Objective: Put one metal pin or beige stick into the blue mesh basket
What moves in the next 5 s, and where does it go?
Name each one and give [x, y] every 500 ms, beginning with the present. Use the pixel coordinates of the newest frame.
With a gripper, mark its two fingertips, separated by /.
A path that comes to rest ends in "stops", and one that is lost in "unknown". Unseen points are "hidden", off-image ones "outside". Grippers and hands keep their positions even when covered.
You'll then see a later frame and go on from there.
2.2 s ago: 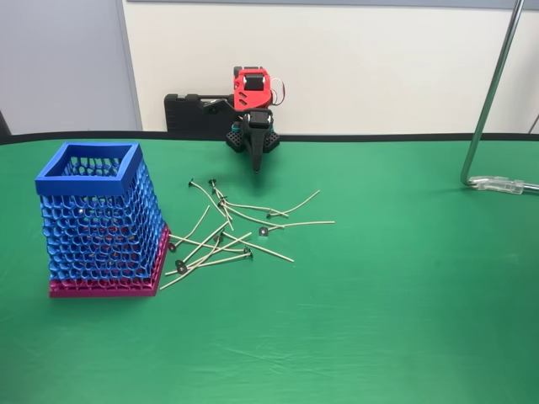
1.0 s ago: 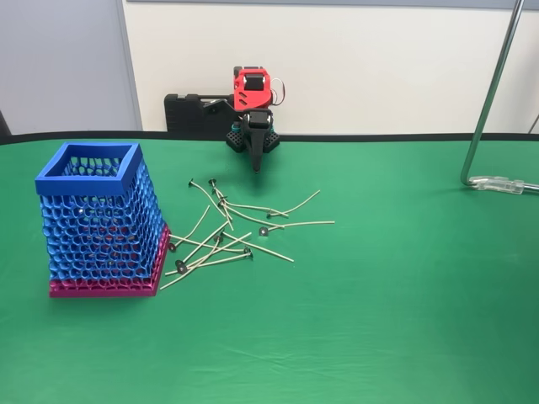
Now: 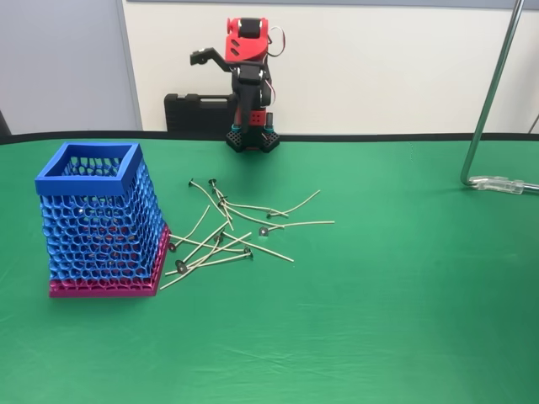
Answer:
beige wick with metal base: [249, 218] [249, 218] [249, 218] [249, 218] [249, 218] [249, 218] [249, 218] [249, 218] [248, 217] [246, 213] [249, 184]
gripper: [246, 134]/[246, 134] [214, 131]/[214, 131] [222, 149]/[222, 149] [227, 163]/[227, 163] [220, 183]/[220, 183] [221, 190]/[225, 191] [220, 196]/[229, 199] [216, 199]/[225, 202] [215, 201]/[223, 203] [213, 200]/[213, 200] [221, 192]/[221, 192]

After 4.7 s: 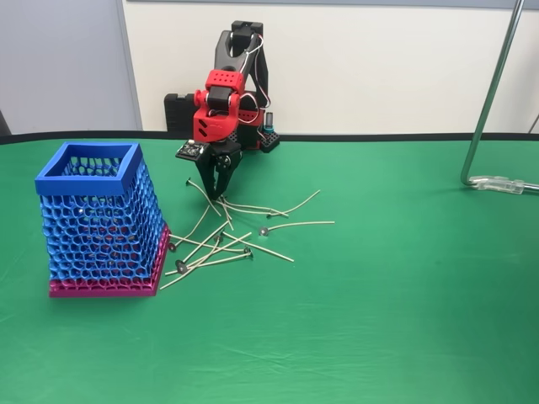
beige wick with metal base: [245, 210] [252, 167] [209, 69] [124, 36] [88, 63] [108, 128] [177, 311] stops
gripper: [213, 200]/[213, 200] [226, 170]/[226, 170] [185, 83]/[186, 83] [116, 62]/[116, 62] [86, 106]/[86, 106] [80, 103]/[83, 86] [82, 103]/[83, 94] [165, 97]/[165, 97] [240, 126]/[240, 126] [250, 160]/[250, 160] [250, 171]/[250, 171]

